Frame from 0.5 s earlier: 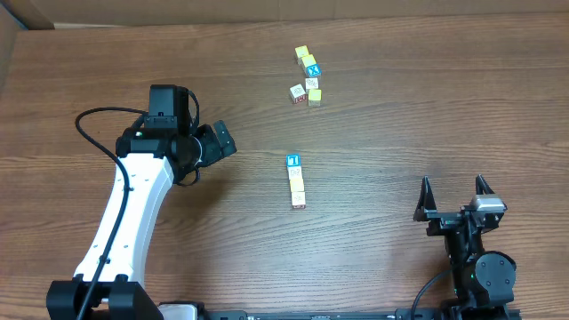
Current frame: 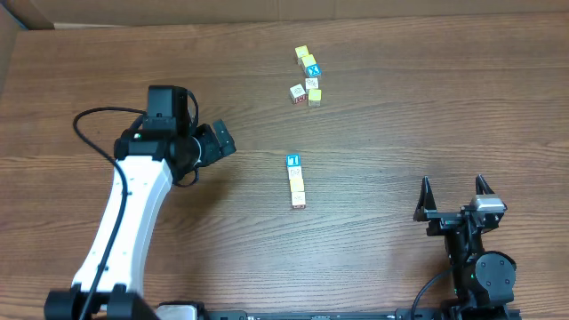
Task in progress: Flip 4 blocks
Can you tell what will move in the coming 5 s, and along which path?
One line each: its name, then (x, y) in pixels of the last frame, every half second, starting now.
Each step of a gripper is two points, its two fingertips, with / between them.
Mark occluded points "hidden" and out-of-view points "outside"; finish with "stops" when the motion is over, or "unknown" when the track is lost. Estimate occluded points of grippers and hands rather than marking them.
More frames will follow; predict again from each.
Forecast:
robot's left gripper: (190, 163)/(228, 143) (158, 176)/(202, 154) (159, 230)/(203, 210) (158, 207)/(200, 197) (141, 173)/(188, 183) (161, 173)/(203, 178) (179, 189)/(221, 187) stops

